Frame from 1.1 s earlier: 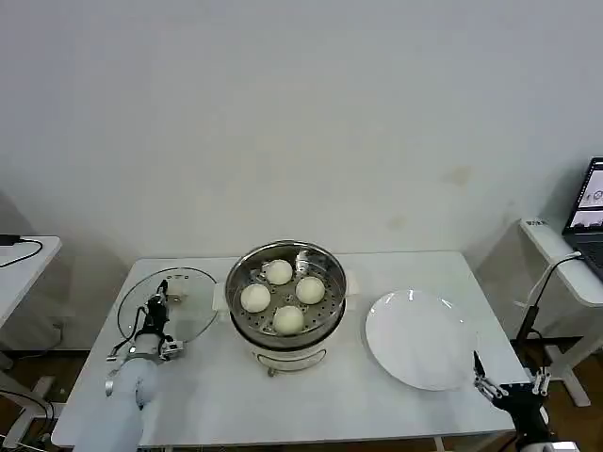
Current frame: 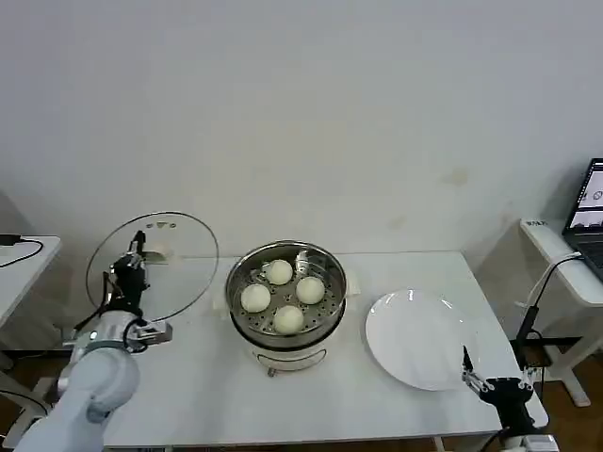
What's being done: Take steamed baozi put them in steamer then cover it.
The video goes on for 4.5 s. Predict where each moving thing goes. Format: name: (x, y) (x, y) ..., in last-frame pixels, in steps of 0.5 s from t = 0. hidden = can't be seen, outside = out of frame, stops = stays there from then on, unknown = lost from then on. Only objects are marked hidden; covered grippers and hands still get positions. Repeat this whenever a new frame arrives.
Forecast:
glass lid with white handle: (153, 266) (211, 269) (255, 274) (284, 281) (285, 286) stops
robot's left gripper: (138, 246) (197, 244) (251, 249) (277, 254) (279, 261) (282, 261) (279, 263) (279, 267) (259, 272) (178, 305)
robot's right gripper: (487, 351) (483, 352) (475, 353) (472, 354) (469, 355) (467, 355) (465, 356) (463, 358) (463, 360) (456, 359)

